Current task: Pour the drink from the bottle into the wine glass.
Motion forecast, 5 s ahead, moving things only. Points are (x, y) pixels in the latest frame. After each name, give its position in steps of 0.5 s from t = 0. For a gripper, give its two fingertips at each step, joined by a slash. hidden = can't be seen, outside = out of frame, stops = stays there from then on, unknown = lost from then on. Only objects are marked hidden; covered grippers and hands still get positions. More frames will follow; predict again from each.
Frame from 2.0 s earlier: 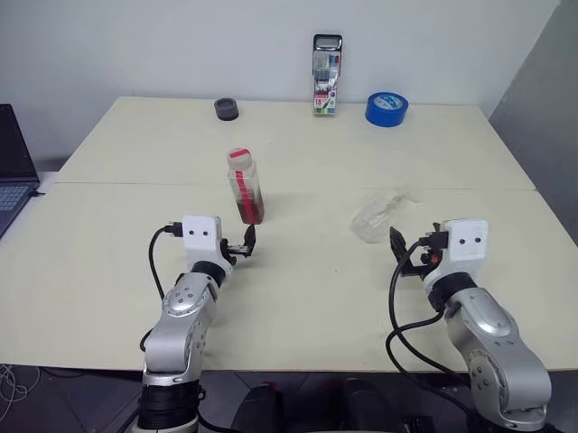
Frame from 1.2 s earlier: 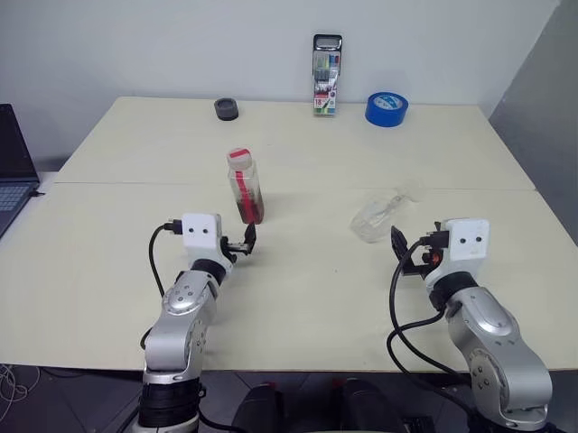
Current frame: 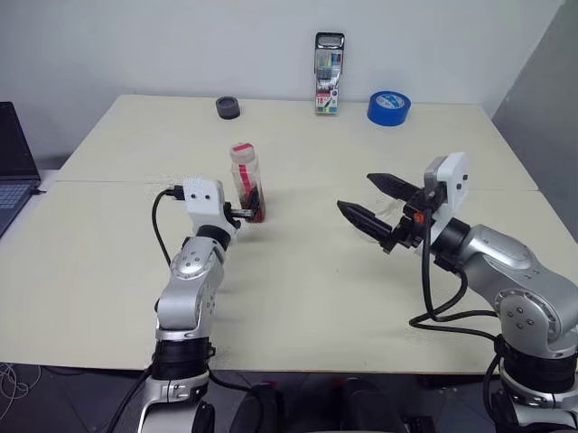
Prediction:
clear bottle with red stripe: (248, 185) (248, 187) (248, 187) (248, 187) (247, 187) (278, 185) (311, 195) (320, 203) (341, 219) (331, 207) (338, 206)
white bottle cap with red stripe: (242, 152) (242, 156) (242, 156) (242, 156) (238, 156) (274, 151) (311, 159) (322, 166) (342, 182) (331, 168) (337, 167)
left gripper: (256, 185)/(211, 186) (266, 179)/(221, 177) (269, 173)/(225, 171) (269, 165)/(224, 164) (257, 164)/(230, 163) (294, 165)/(268, 159) (328, 183)/(303, 166) (341, 192)/(315, 172) (363, 216)/(344, 187) (353, 200)/(331, 174) (356, 202)/(336, 175)
right gripper: (337, 201)/(367, 175) (335, 200)/(367, 174) (337, 199)/(368, 174) (339, 203)/(370, 178) (340, 202)/(371, 178) (318, 185)/(351, 159) (305, 171)/(335, 149) (305, 164)/(325, 150) (324, 184)/(332, 161) (332, 176)/(352, 143) (308, 173)/(343, 143)

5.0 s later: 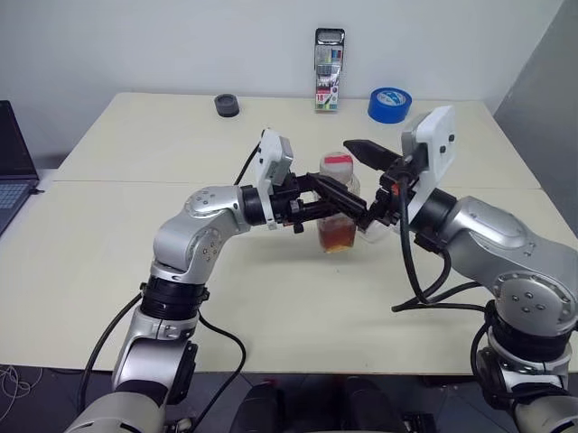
clear bottle with red stripe: (338, 206) (338, 207) (339, 213) (335, 210) (331, 211) (331, 213) (329, 218) (326, 217) stops
white bottle cap with red stripe: (337, 167) (338, 168) (339, 174) (334, 172) (331, 173) (332, 177) (331, 183) (327, 181) stops
left gripper: (356, 202)/(336, 175) (358, 201)/(337, 175) (360, 208)/(340, 182) (355, 207)/(335, 180) (351, 207)/(330, 180) (352, 210)/(331, 182) (350, 218)/(333, 189) (346, 215)/(328, 187) stops
right gripper: (308, 173)/(343, 143) (318, 168)/(337, 149) (327, 192)/(345, 159) (327, 196)/(351, 157) (311, 173)/(346, 145) (316, 180)/(333, 159) (336, 191)/(348, 160) (344, 189)/(363, 149) (313, 185)/(344, 148) (339, 189)/(368, 153) (328, 195)/(357, 157)

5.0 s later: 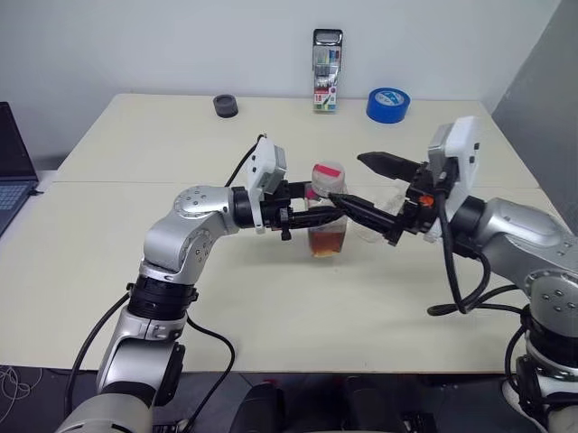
clear bottle with red stripe: (327, 214) (327, 213) (328, 213) (328, 213) (329, 214) (330, 215) (330, 216) (331, 216) (303, 185) (238, 180) (233, 177)
white bottle cap with red stripe: (328, 177) (328, 176) (329, 176) (342, 165) (365, 148) (388, 131) (422, 194) (422, 262) (425, 253) stops
left gripper: (348, 211)/(328, 183) (348, 211)/(328, 183) (349, 210)/(329, 182) (349, 211)/(329, 183) (350, 213)/(330, 185) (350, 215)/(331, 187) (350, 216)/(332, 188) (351, 216)/(332, 188) (322, 180)/(295, 161) (253, 160)/(226, 158) (245, 158)/(218, 158)
right gripper: (328, 195)/(357, 157) (326, 188)/(356, 151) (334, 185)/(365, 148) (340, 175)/(369, 143) (354, 155)/(380, 128) (367, 134)/(392, 113) (400, 189)/(429, 179) (401, 247)/(432, 244) (369, 198)/(406, 167) (340, 179)/(368, 140) (340, 173)/(369, 136)

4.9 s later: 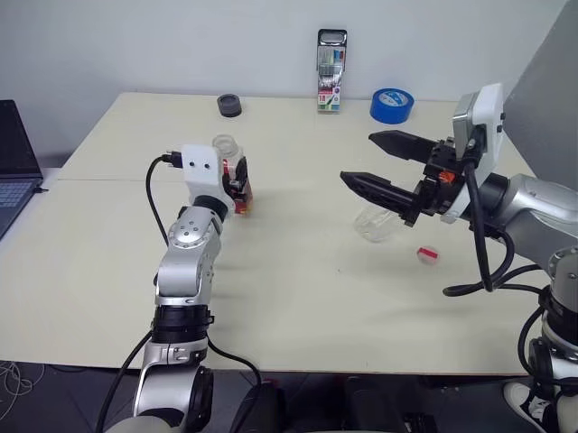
clear bottle with red stripe: (233, 176) (233, 183) (232, 185) (236, 185) (226, 186) stops
clear wine glass: (384, 214) (384, 214) (384, 214) (384, 214) (384, 214) (384, 214) (379, 211) (357, 198) (335, 185) (321, 178) (321, 182)
left gripper: (245, 156)/(219, 156) (247, 165)/(218, 164) (255, 196)/(210, 193) (292, 233)/(258, 212) (326, 240)/(301, 211) (332, 240)/(306, 212) (330, 241)/(304, 214) (307, 253)/(277, 230) (283, 264)/(249, 245) (273, 270)/(237, 255) (276, 269)/(241, 252)
right gripper: (340, 173)/(368, 136) (340, 170)/(369, 133) (343, 189)/(373, 155) (406, 234)/(433, 196) (416, 216)/(422, 183) (401, 208)/(403, 180) (386, 203)/(386, 181) (359, 201)/(363, 186) (333, 199)/(341, 190) (314, 202)/(328, 195) (304, 213)/(331, 199)

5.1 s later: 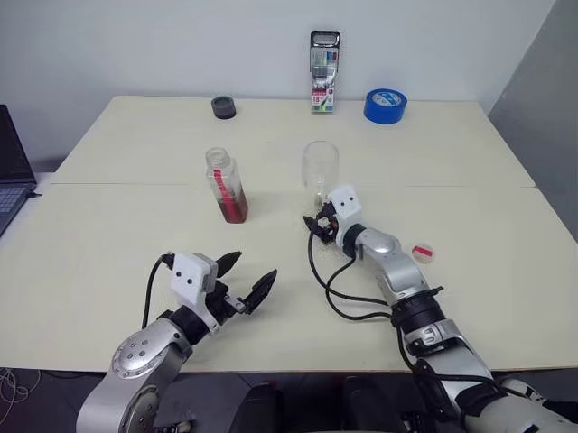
clear bottle with red stripe: (226, 186) (228, 185) (230, 185) (230, 185) (230, 185) (233, 181) (238, 176) (247, 160) (262, 146) (278, 132) (281, 126)
left gripper: (277, 269)/(242, 252) (258, 242)/(218, 232) (239, 216)/(194, 213) (240, 205)/(195, 204) (248, 199)/(206, 196) (251, 192)/(216, 187) (252, 185)/(223, 176) (256, 168)/(235, 152) (264, 155)/(251, 134) (272, 142)/(267, 116) (273, 136)/(271, 108)
right gripper: (303, 216)/(331, 200) (317, 231)/(343, 207) (332, 247)/(355, 214) (336, 248)/(361, 215) (334, 244)/(361, 213) (337, 235)/(367, 207) (345, 222)/(379, 198) (348, 206)/(385, 185) (343, 200)/(381, 175) (339, 193)/(377, 164) (338, 193)/(377, 164)

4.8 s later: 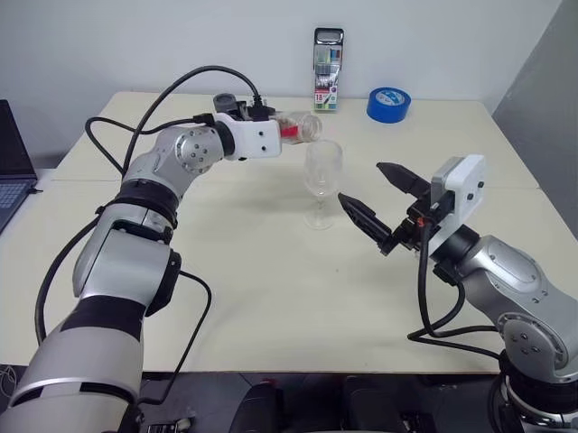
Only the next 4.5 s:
clear bottle with red stripe: (281, 127) (282, 124) (283, 123) (282, 119) (282, 114) (282, 109) (282, 104) (283, 99) (244, 117) (216, 165)
left gripper: (274, 138)/(270, 110) (273, 133)/(274, 105) (273, 132)/(275, 103) (271, 126)/(274, 98) (269, 121)/(274, 92) (269, 116)/(273, 87) (271, 112)/(272, 83) (273, 108)/(270, 78) (251, 131)/(228, 115) (234, 174)/(205, 167)
right gripper: (338, 193)/(377, 164) (340, 192)/(377, 163) (340, 189)/(378, 160) (339, 187)/(378, 158) (339, 185)/(378, 156) (339, 183)/(379, 154) (339, 184)/(379, 155) (340, 184)/(379, 155) (336, 225)/(368, 189) (335, 250)/(361, 209)

